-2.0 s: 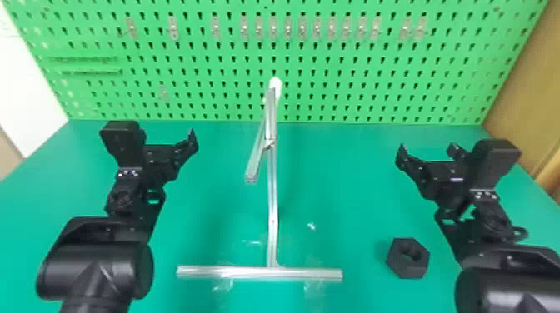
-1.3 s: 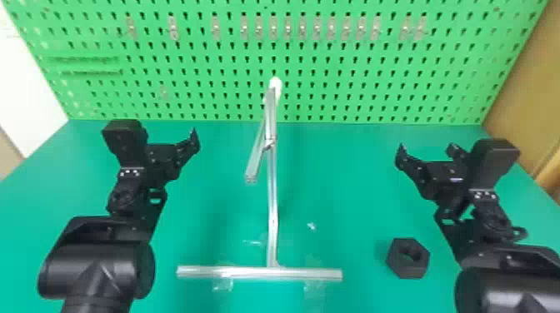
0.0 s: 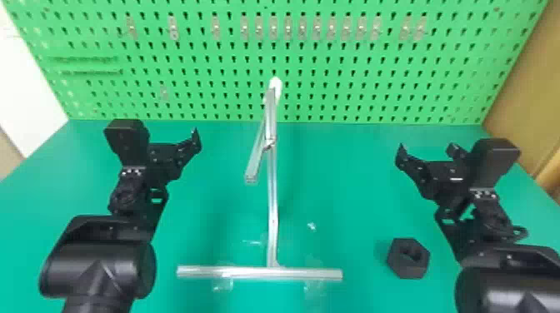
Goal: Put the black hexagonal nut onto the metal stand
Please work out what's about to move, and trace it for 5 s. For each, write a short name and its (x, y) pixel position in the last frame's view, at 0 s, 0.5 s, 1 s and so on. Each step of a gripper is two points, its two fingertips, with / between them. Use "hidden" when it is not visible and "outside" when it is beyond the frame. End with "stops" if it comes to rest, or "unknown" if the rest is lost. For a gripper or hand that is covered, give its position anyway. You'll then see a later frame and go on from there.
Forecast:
robot's right gripper: (402, 144)/(447, 145) (402, 145)/(446, 145) (402, 145)/(446, 145) (401, 145)/(446, 145) (401, 145)/(446, 145) (387, 159)/(427, 158) (392, 200)/(429, 195) (403, 224)/(438, 216) (405, 245)/(437, 238) (403, 250)/(433, 244) (403, 252)/(431, 246)

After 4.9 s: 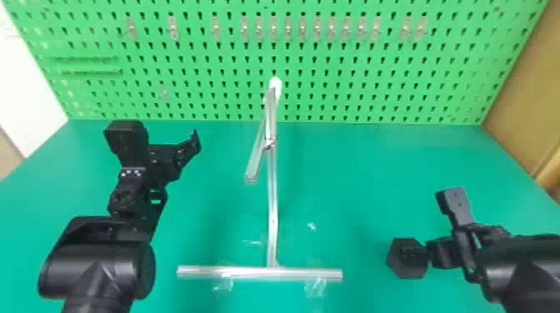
black hexagonal nut: (408, 258) (409, 257) (408, 258) (407, 258) (407, 259) (407, 254) (406, 205) (391, 122) (358, 78) (323, 54) (297, 62)
robot's right gripper: (403, 252)/(431, 246) (403, 252)/(428, 246) (402, 251)/(427, 245) (405, 249)/(431, 243) (407, 254)/(427, 249) (411, 257)/(419, 254) (412, 203)/(420, 200) (402, 110)/(410, 106) (370, 55)/(378, 50) (326, 44)/(334, 39) (298, 51)/(306, 45)

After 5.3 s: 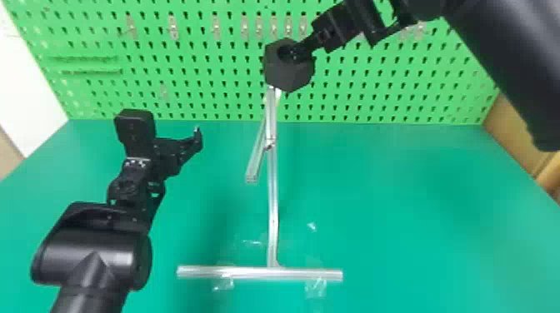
black hexagonal nut: (289, 65) (284, 73) (280, 78) (276, 82) (273, 102) (273, 129) stops
robot's left gripper: (151, 124)/(197, 130) (151, 125)/(196, 130) (151, 125)/(196, 130) (151, 125)/(196, 130) (151, 125)/(196, 131) (151, 124)/(196, 130) (146, 123)/(192, 129) (126, 126)/(174, 129) (123, 129)/(172, 129) (128, 132)/(176, 131) (134, 136)/(180, 133)
robot's right gripper: (293, 57)/(300, 52) (288, 64)/(295, 59) (284, 68)/(291, 63) (278, 75)/(286, 71) (277, 76)/(285, 70) (271, 80)/(290, 68) (268, 49)/(300, 39) (331, 45)/(362, 47) (372, 90)/(411, 95) (376, 111)/(421, 114) (376, 126)/(421, 128)

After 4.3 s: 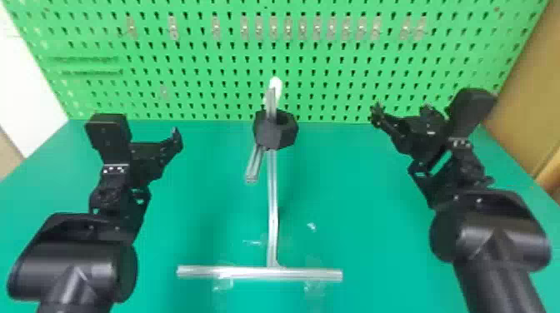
robot's left gripper: (127, 131)/(175, 130) (131, 133)/(178, 131) (135, 138)/(181, 135) (138, 137)/(184, 135) (141, 138)/(187, 137) stops
robot's right gripper: (377, 103)/(421, 106) (377, 121)/(421, 124) (375, 132)/(419, 134) (370, 142)/(411, 142) (376, 143)/(420, 139) (384, 143)/(432, 144) stops

